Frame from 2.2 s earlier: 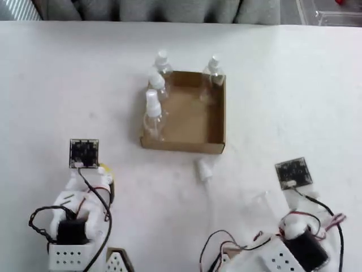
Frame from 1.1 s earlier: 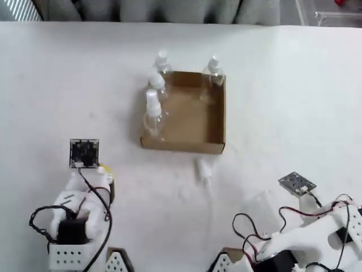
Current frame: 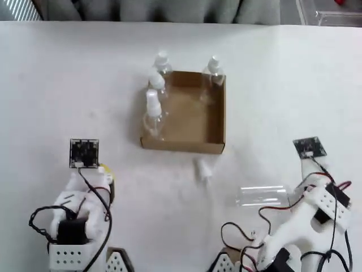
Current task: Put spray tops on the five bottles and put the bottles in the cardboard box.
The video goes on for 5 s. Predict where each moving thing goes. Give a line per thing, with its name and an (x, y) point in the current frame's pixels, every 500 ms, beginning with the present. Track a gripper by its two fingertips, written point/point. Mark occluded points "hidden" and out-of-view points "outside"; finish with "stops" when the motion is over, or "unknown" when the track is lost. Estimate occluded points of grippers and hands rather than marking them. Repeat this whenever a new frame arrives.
clear plastic bottle: (266, 196) (266, 193) (273, 227) (271, 219) (270, 211) (276, 206) (286, 203) hidden hidden hidden hidden
right gripper: (291, 199)/(300, 196) (288, 187)/(301, 186) (283, 184)/(305, 193) (281, 188)/(304, 197) (280, 191)/(302, 202) (278, 194)/(299, 207) (275, 197)/(295, 211) (302, 172)/(324, 184) (318, 167)/(341, 178) outside outside

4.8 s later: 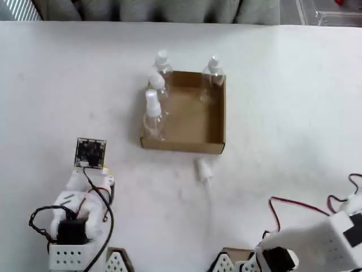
left gripper: (97, 164)/(103, 165) (97, 164)/(103, 165) (97, 164)/(103, 165) (97, 164)/(103, 165) (97, 164)/(103, 165) (97, 164)/(103, 165) (97, 164)/(103, 165) (97, 164)/(103, 165) (97, 164)/(103, 165) (97, 164)/(103, 165) (117, 160)/(123, 162)

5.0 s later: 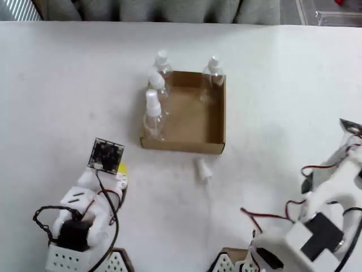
clear plastic bottle: hidden hidden (295, 197) (295, 197) (295, 197) (295, 197) (295, 197) (305, 175) (317, 147) (312, 128) (281, 123)
left gripper: (117, 160)/(123, 162) (145, 159)/(149, 161) (177, 161)/(180, 163) (199, 165)/(221, 166) (200, 168)/(222, 168) (201, 168)/(216, 168) (201, 168)/(211, 168) (197, 168)/(206, 168) (192, 167)/(201, 169) (186, 162)/(195, 165) (177, 149)/(190, 151)
right gripper: (305, 188)/(325, 203) (287, 184)/(311, 194) (287, 184)/(310, 195) (287, 184)/(310, 196) (287, 184)/(310, 196) (286, 184)/(310, 196) (286, 185)/(309, 196) (295, 163)/(320, 174) (307, 136)/(333, 147) (300, 119)/(329, 128) (267, 115)/(297, 121)

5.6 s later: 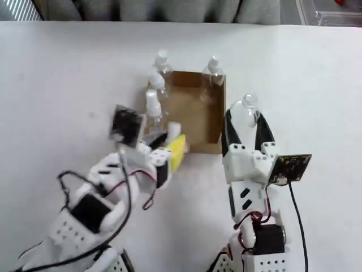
clear plastic bottle: (244, 117) (210, 128) (202, 134) (200, 135) stops
white spray top with tube: (173, 142) (139, 97) (146, 56) (162, 50) (168, 48) (169, 44) (176, 51) (183, 66) (188, 89) (193, 107) (194, 114)
left gripper: (167, 133)/(184, 135) (124, 80)/(149, 81) (129, 39)/(156, 39) (147, 30)/(172, 29) (155, 27)/(178, 26) (155, 23)/(178, 22) (164, 31)/(186, 31) (173, 48)/(193, 46) (177, 72)/(196, 71) (182, 93)/(206, 95) (182, 99)/(219, 104)
right gripper: (228, 110)/(260, 113) (193, 126)/(224, 121) (184, 131)/(215, 124) (182, 133)/(213, 125) stops

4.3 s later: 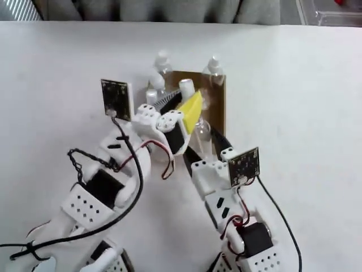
clear plastic bottle: (200, 136) (200, 137) (202, 136) (209, 133) (236, 123) (253, 107) (223, 104) (191, 115) (187, 130) (201, 116) (206, 112)
white spray top with tube: (192, 105) (194, 111) (197, 116) (208, 115) (239, 104) (265, 79) (235, 70) (196, 78) (204, 103) (218, 95) (219, 93)
left gripper: (182, 91)/(200, 91) (182, 97)/(214, 100) (182, 105)/(224, 113) (180, 119)/(219, 137) (178, 120)/(189, 126) (199, 142)/(203, 146) (205, 149)/(210, 153) (205, 150)/(210, 154) (205, 152)/(209, 156) (201, 160)/(206, 164) (140, 147)/(145, 149)
right gripper: (182, 134)/(212, 127) (182, 135)/(212, 128) (184, 134)/(214, 127) (193, 129)/(223, 124) (221, 115)/(252, 114) (240, 92)/(274, 95) (210, 87)/(243, 86) (175, 103)/(209, 97) (171, 122)/(209, 114) (188, 107)/(225, 102) (194, 103)/(227, 100)

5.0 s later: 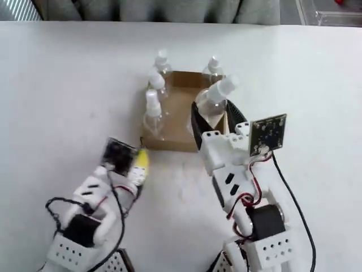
clear plastic bottle: (206, 112) (203, 103) (206, 101) (209, 101) (212, 102) (212, 104) (212, 104) (212, 104) (212, 104) stops
white spray top with tube: (219, 93) (212, 86) (214, 83) (216, 84) (219, 86) (218, 88) (217, 89) (217, 88) (217, 88) (219, 88) (222, 90)
left gripper: (140, 147)/(145, 149) (95, 151)/(101, 151) (99, 159)/(105, 161) (101, 164)/(107, 166) stops
right gripper: (194, 103)/(227, 100) (188, 95)/(221, 92) (192, 94)/(222, 92) (196, 94)/(224, 94) (199, 96)/(227, 96) (199, 99)/(226, 98) (198, 101)/(225, 100) (198, 100)/(225, 99) (199, 100)/(225, 99) (200, 101)/(225, 100) (201, 105)/(226, 103)

